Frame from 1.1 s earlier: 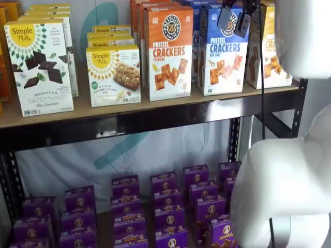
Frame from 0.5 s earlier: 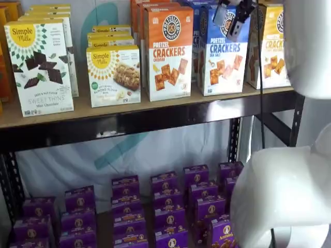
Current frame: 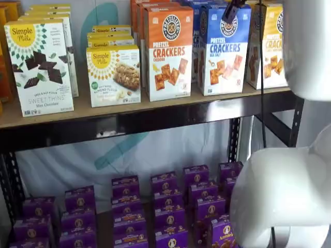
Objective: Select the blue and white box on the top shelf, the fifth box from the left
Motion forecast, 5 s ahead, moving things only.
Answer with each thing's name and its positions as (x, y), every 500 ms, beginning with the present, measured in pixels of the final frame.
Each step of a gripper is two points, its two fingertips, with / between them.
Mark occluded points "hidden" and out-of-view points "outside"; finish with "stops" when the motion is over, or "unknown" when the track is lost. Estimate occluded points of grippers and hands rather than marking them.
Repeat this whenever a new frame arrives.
blue and white pretzel crackers box: (224, 50) (224, 50) (224, 50) (224, 50) (224, 50) (224, 50) (224, 51) (224, 50) (224, 50) (227, 48) (235, 51)
robot gripper: (222, 10)/(227, 22) (222, 2)/(229, 10) (222, 4)/(230, 12) (223, 10)/(230, 19) (223, 15)/(230, 25) (224, 20)/(231, 29) (224, 22)/(230, 31) (224, 23)/(230, 31) (224, 23)/(230, 32) (226, 21)/(232, 29) (234, 23)/(241, 31)

